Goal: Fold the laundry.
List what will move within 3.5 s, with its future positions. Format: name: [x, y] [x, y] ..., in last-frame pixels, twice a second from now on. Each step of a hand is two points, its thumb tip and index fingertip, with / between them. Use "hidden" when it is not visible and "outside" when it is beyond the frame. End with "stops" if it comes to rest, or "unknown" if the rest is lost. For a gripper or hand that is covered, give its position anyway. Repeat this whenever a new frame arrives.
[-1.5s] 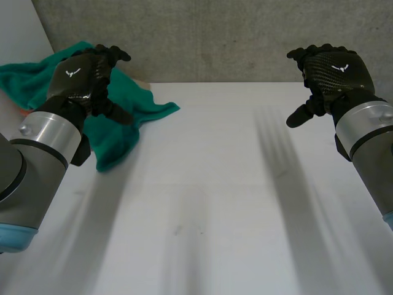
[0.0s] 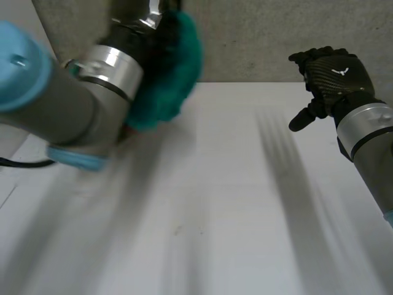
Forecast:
teal green towel: [154, 80] [202, 161] [212, 178] [208, 149] [215, 127] [229, 150] [233, 149] [237, 148]
orange towel: [126, 101] [151, 137] [157, 144] [148, 132] [147, 122] [155, 133] [128, 126] [101, 119]
left robot hand: [172, 46]/[175, 15] [207, 112]/[223, 47] [158, 181]/[172, 120] [138, 181]/[150, 122] [136, 171]/[146, 117] [136, 171]/[145, 125] outside outside
right robot hand: [292, 128]/[290, 58] [316, 147]/[305, 85] [252, 173]/[239, 136] [251, 123]/[238, 100] [278, 69]/[268, 52] [286, 84]/[276, 67] [307, 106]/[297, 89] [328, 128]/[317, 112]

